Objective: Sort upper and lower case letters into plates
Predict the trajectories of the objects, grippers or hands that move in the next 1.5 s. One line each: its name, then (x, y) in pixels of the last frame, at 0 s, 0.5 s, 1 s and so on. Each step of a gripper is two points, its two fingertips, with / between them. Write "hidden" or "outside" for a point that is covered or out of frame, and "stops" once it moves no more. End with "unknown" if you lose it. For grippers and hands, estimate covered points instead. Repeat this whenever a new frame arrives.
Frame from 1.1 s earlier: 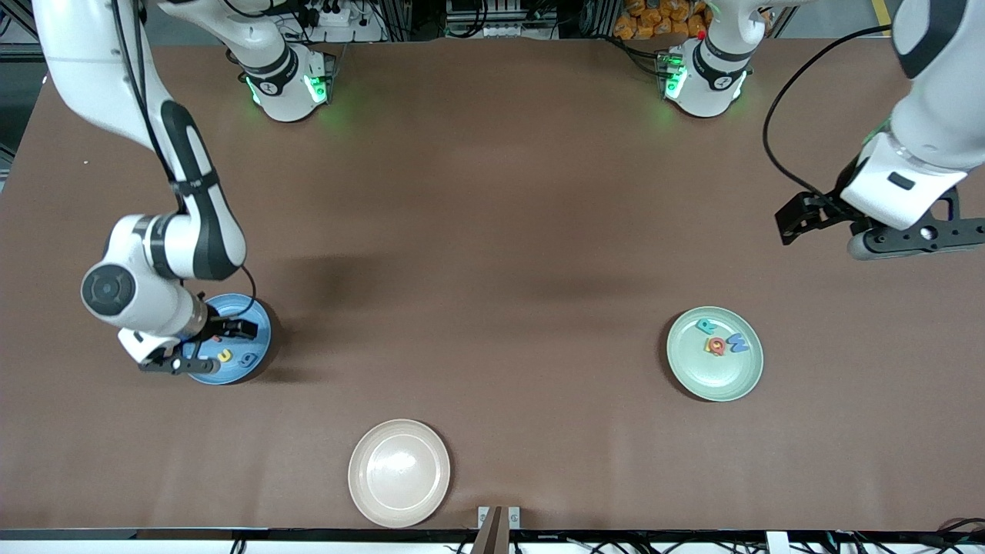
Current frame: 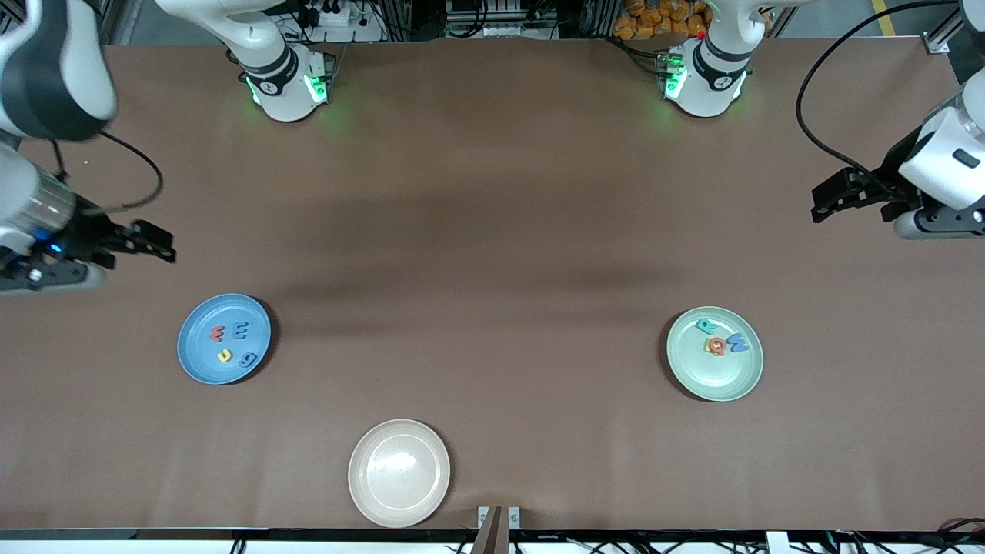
robot's left gripper: (816, 219)/(880, 217) (832, 202)/(899, 204) (837, 201)/(905, 203) (830, 202)/(897, 201)
robot's right gripper: (117, 263)/(173, 257) (75, 229)/(137, 222) (70, 224)/(134, 217) (65, 221)/(129, 215)

